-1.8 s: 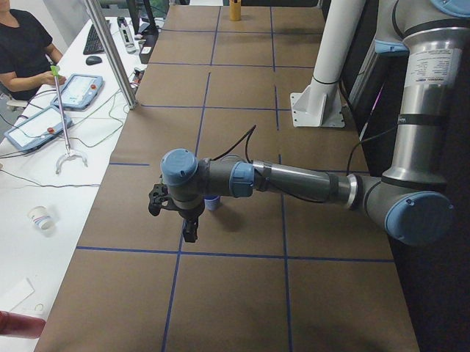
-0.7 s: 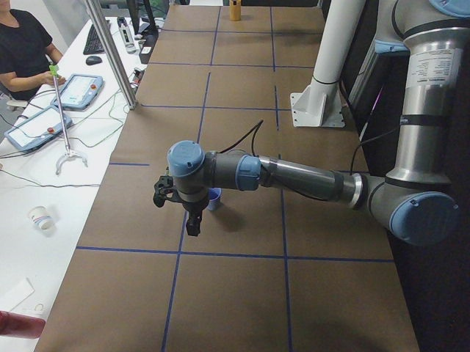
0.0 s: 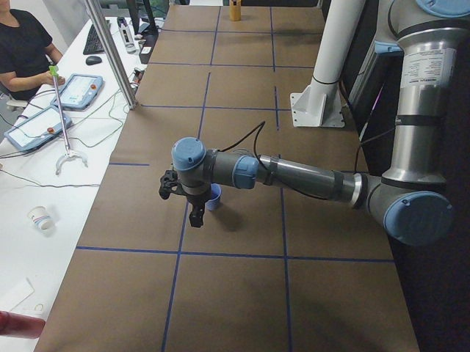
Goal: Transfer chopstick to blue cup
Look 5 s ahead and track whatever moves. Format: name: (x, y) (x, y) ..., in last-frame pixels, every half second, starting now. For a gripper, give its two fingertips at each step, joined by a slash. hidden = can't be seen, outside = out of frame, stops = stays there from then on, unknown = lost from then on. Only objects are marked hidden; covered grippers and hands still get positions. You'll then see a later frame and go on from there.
blue cup: (212, 198) (212, 198) (211, 196) (208, 190) (205, 183) (209, 155) (214, 121) (219, 97) (221, 99) stops
robot's left gripper: (201, 224)/(207, 200) (202, 213)/(207, 192) (203, 214)/(208, 193) (207, 216)/(212, 199) (203, 195)/(204, 194) (200, 143)/(200, 143) (215, 107)/(215, 106) (220, 103)/(220, 102) (223, 105)/(223, 105) (222, 105)/(222, 100) (209, 102)/(209, 87)

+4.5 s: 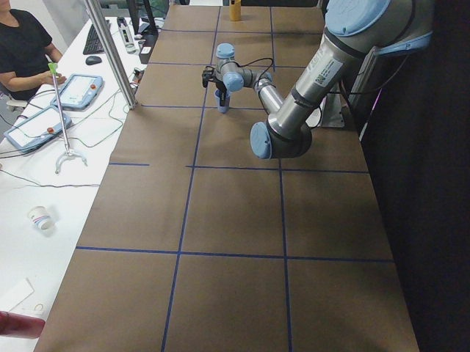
robot's left gripper: (222, 106)/(222, 101) (210, 102)/(210, 88) (205, 101)/(205, 86) (205, 101)/(205, 86) (205, 100)/(205, 86) (205, 100)/(205, 86) (205, 99)/(205, 85) (206, 100)/(206, 85) (206, 99)/(206, 85) (205, 99)/(206, 84) (202, 102)/(202, 87)
robot's right gripper: (233, 4)/outside (233, 1)/outside outside outside outside outside outside outside outside outside (196, 14)/(196, 14)

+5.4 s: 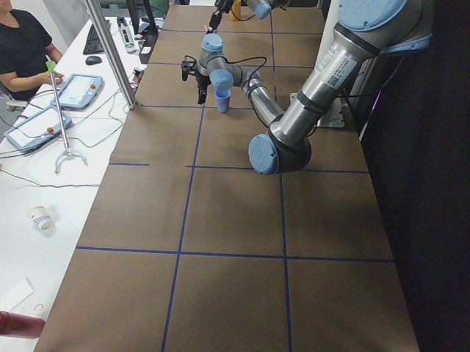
pink chopstick: (209, 40) hidden hidden (220, 84) stops
robot's left gripper: (200, 104)/(200, 89) (200, 104)/(200, 89) (200, 104)/(200, 89) (200, 104)/(199, 89) (195, 117)/(195, 102) (180, 157)/(185, 140) (157, 200)/(170, 180) (165, 242)/(176, 217) (188, 262)/(196, 234) stops
robot's right gripper: (208, 37)/(208, 37) (215, 53)/(215, 54) (220, 65)/(220, 65) (220, 72)/(220, 70) (220, 51)/(221, 47) (211, 25)/(210, 18) (211, 4)/outside (221, 2)/outside (223, 3)/outside stops

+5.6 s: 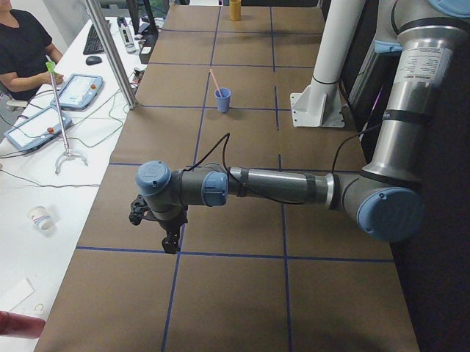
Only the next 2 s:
robot's left gripper: (178, 250)/(185, 224) (181, 245)/(188, 220) (185, 243)/(192, 217) (191, 245)/(198, 219) (200, 243)/(206, 217)
robot's right gripper: (221, 5)/outside (222, 8)/(221, 2) (228, 7)/(227, 2) stops

